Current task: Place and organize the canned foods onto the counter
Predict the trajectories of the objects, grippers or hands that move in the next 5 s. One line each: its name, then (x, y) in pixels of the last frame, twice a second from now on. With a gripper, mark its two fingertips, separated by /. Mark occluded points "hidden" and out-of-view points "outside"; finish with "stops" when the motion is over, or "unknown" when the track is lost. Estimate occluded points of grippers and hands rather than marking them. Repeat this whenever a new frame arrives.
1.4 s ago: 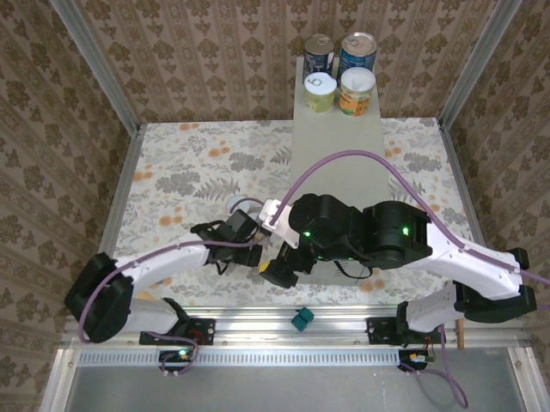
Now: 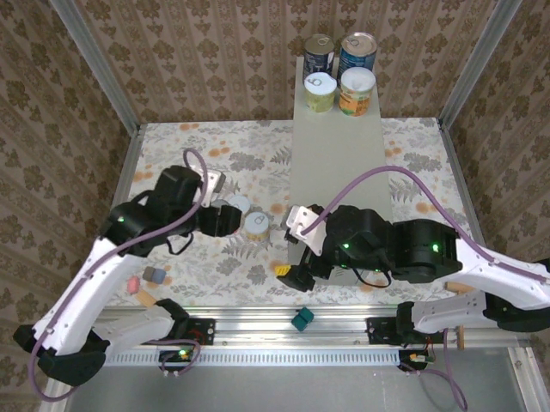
orange-label fruit can: (222, 215) (228, 218) (235, 221) (239, 222) (250, 218) (283, 214) (315, 209) (338, 203) (347, 210) (352, 211) (352, 192)
robot's left gripper: (213, 209)/(237, 216) (220, 205)/(239, 217) (232, 210)/(246, 222) (235, 209)/(247, 222) (238, 201)/(254, 217) (245, 189)/(260, 209) (252, 186)/(266, 205) (280, 192)/(298, 212) (295, 191)/(313, 214) (299, 188)/(318, 211) (295, 188)/(314, 215)
robot's right gripper: (278, 267)/(295, 225) (266, 266)/(280, 220) (241, 258)/(256, 213) (231, 246)/(248, 207) (239, 235)/(255, 205) (274, 230)/(293, 203) (307, 219)/(330, 196) (321, 216)/(347, 195) (325, 216)/(350, 196) (331, 219)/(358, 196) (336, 221)/(364, 197)

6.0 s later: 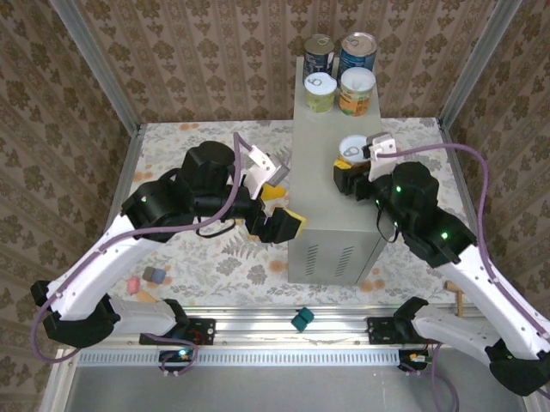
orange-label fruit can: (354, 154) (353, 147) (354, 145) (355, 133) (356, 124) (357, 122) stops
robot's left gripper: (285, 195)/(303, 223) (285, 195)/(303, 222) (287, 195)/(304, 222) (282, 197)/(298, 225) (279, 196)/(295, 224) (272, 169)/(300, 196) (272, 159)/(302, 187) (274, 161)/(304, 189) (274, 160)/(304, 188) (287, 145)/(320, 170) (284, 130)/(318, 149)
robot's right gripper: (340, 161)/(367, 152) (335, 151)/(365, 141) (340, 155)/(367, 146) (343, 140)/(368, 134) (346, 131)/(370, 126) (345, 130)/(370, 125) (343, 128)/(368, 122) (344, 126)/(369, 120) (342, 127)/(373, 120) (356, 147)/(392, 141) (373, 164)/(410, 163)

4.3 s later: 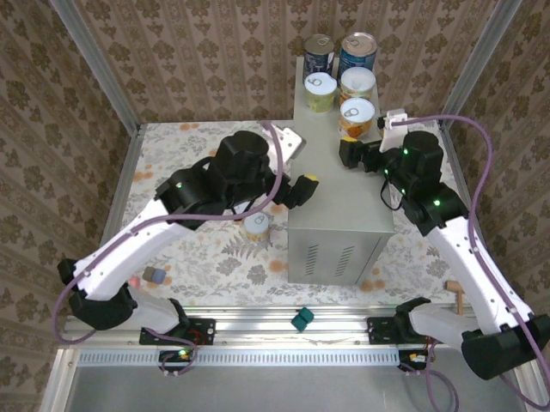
robot's left gripper: (279, 152)/(311, 179) (283, 135)/(317, 156) (284, 124)/(318, 143) (291, 119)/(324, 136) (294, 116)/(326, 132) (295, 113)/(328, 128) (296, 112)/(328, 127) (295, 113)/(328, 128) (292, 107)/(325, 125) (293, 103)/(327, 122) (297, 108)/(329, 126)
robot's right gripper: (346, 137)/(381, 130) (368, 159)/(405, 156) (376, 168)/(414, 168) (377, 171)/(415, 170) (381, 173)/(419, 172) stops

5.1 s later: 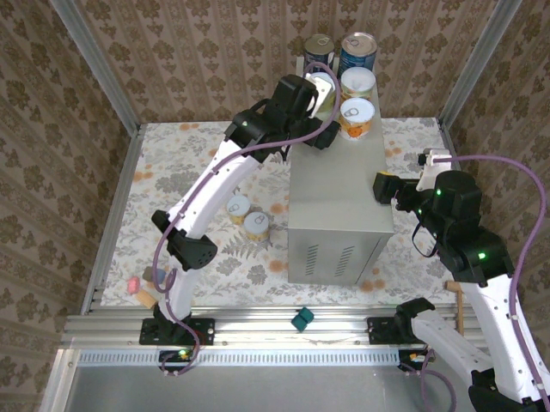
robot's left gripper: (297, 108)/(330, 126) (299, 109)/(332, 128) (299, 109)/(332, 128) (302, 110)/(334, 129) (302, 111)/(334, 130) (293, 111)/(326, 131) (238, 138)/(274, 156) (206, 192)/(242, 202) (218, 213)/(250, 213) (223, 205)/(253, 201) (227, 210)/(254, 206)
robot's right gripper: (383, 173)/(420, 174) (383, 173)/(420, 174) (383, 173)/(420, 174) (383, 173)/(420, 174) (383, 174)/(421, 175) (383, 174)/(420, 174) (374, 175)/(411, 166) (319, 190)/(349, 163) (286, 215)/(313, 180) (284, 224)/(309, 189) (285, 225)/(311, 190)

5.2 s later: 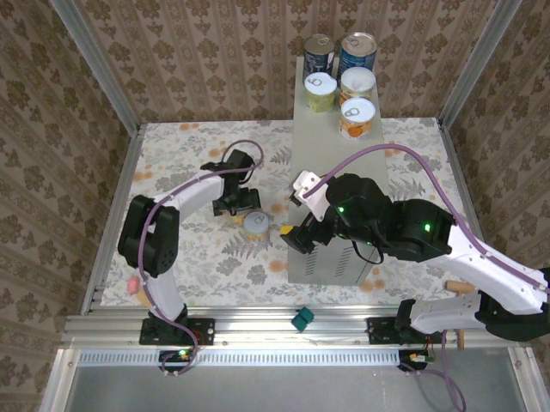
yellow-label fruit can: (239, 209) (239, 209) (229, 198) hidden (253, 193) (258, 203) (261, 205) (266, 198) (280, 187) (293, 182) (293, 183)
robot's left gripper: (226, 211)/(252, 206) (228, 212)/(249, 208) (216, 193)/(239, 192) (226, 175)/(248, 181) (241, 192)/(257, 205) (248, 203)/(262, 219) (249, 200)/(262, 217) (252, 195)/(269, 215) (246, 190)/(263, 219) (269, 168)/(285, 194) (286, 164)/(297, 185)
robot's right gripper: (285, 226)/(309, 191) (285, 226)/(310, 190) (299, 227)/(324, 191) (310, 232)/(334, 194) (283, 238)/(300, 194) (260, 234)/(275, 191) (256, 225)/(268, 193) (258, 220)/(270, 192) (277, 205)/(293, 181) (284, 201)/(300, 180) (283, 202)/(299, 182)

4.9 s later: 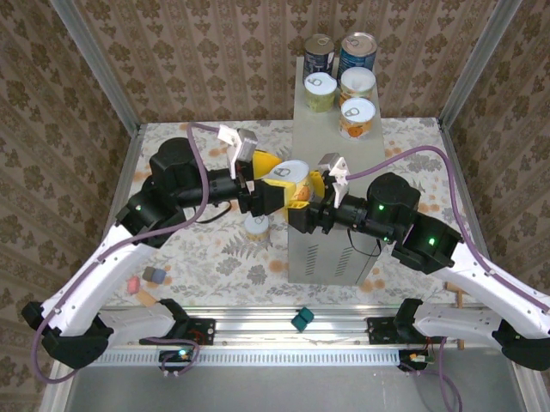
yellow-label fruit can: (292, 183) (297, 183) (303, 181) (308, 161) (321, 144) (326, 143) (327, 143) (327, 142) (323, 136) (320, 130) (318, 125)
robot's left gripper: (282, 164)/(294, 187) (294, 164)/(305, 183) (303, 163)/(312, 181) (308, 141)/(322, 159) (314, 125)/(335, 143) (319, 124)/(340, 143) (313, 125)/(340, 150) (309, 126)/(337, 152) (312, 129)/(338, 151) (307, 130)/(330, 148) (307, 118)/(329, 134)
robot's right gripper: (283, 201)/(299, 181) (286, 203)/(302, 182) (290, 203)/(309, 180) (331, 204)/(359, 178) (384, 202)/(421, 186) (387, 205)/(426, 190) (387, 207)/(425, 192) (384, 206)/(422, 191) (382, 206)/(420, 190) (369, 202)/(407, 185) (370, 201)/(408, 183)

